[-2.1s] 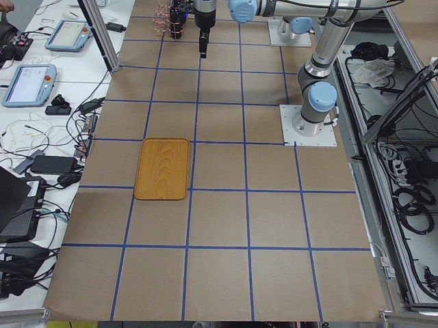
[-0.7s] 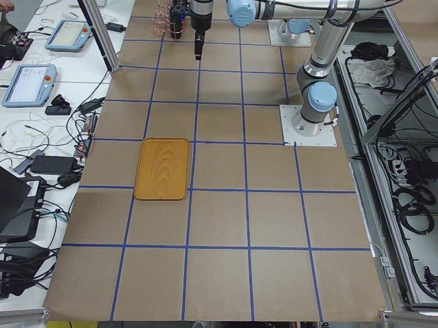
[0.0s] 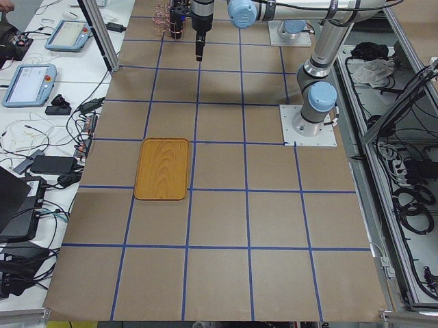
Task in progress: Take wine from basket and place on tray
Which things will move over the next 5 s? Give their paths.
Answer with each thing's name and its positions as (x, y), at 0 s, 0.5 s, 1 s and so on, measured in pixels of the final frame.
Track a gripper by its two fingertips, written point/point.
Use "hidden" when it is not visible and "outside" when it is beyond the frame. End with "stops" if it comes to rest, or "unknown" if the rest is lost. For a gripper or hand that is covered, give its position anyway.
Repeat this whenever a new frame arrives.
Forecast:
dark wine bottle: hidden hidden hidden hidden hidden hidden hidden (214, 30) (217, 42) (220, 59) (223, 74)
robot's left gripper: (200, 61)/(202, 46) (201, 61)/(203, 47) (201, 63)/(204, 49) (202, 63)/(204, 49) (202, 63)/(204, 49) (201, 63)/(204, 49) (201, 63)/(203, 49) (200, 64)/(202, 50) (197, 70)/(200, 55) (195, 77)/(198, 61) (195, 78)/(198, 63)
robot's right gripper: outside outside outside outside outside outside outside (213, 2)/outside (212, 24)/(215, 21) (217, 45)/(220, 42) (223, 59)/(226, 56)

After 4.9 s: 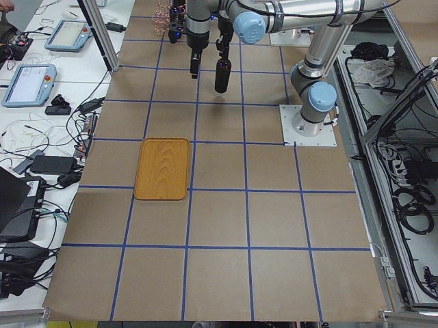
dark wine bottle: (223, 73) (223, 77) (223, 81) (222, 84) (222, 84) (221, 84) (221, 84) (221, 84) (221, 84) (221, 84) (216, 84)
robot's left gripper: (195, 78)/(198, 63) (195, 77)/(198, 62) (196, 77)/(199, 61) (197, 77)/(200, 62) (198, 77)/(201, 62) (200, 76)/(203, 61) (203, 71)/(207, 56) (213, 57)/(215, 43) (219, 64)/(221, 51) (221, 70)/(223, 57) (222, 70)/(224, 62)
robot's right gripper: (223, 57)/(226, 53) (222, 64)/(225, 61) (222, 65)/(225, 62) (222, 66)/(225, 61) (219, 61)/(227, 51) (212, 38)/(220, 29) (206, 4)/outside outside stops

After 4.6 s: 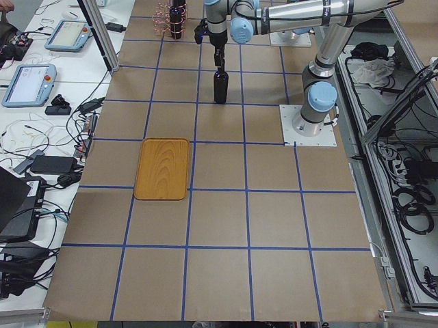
dark wine bottle: (221, 84) (214, 84) (207, 83) (197, 87) (171, 110) (163, 139) (161, 149) (157, 153) (153, 156) stops
robot's left gripper: (221, 70)/(223, 58) (223, 70)/(224, 64) (220, 66)/(221, 61) (198, 69)/(200, 64) (172, 94)/(175, 89) (164, 124)/(166, 118) (161, 138)/(163, 131) (159, 140)/(161, 133) (162, 130)/(168, 112) (179, 85)/(183, 69) (200, 60)/(201, 45)

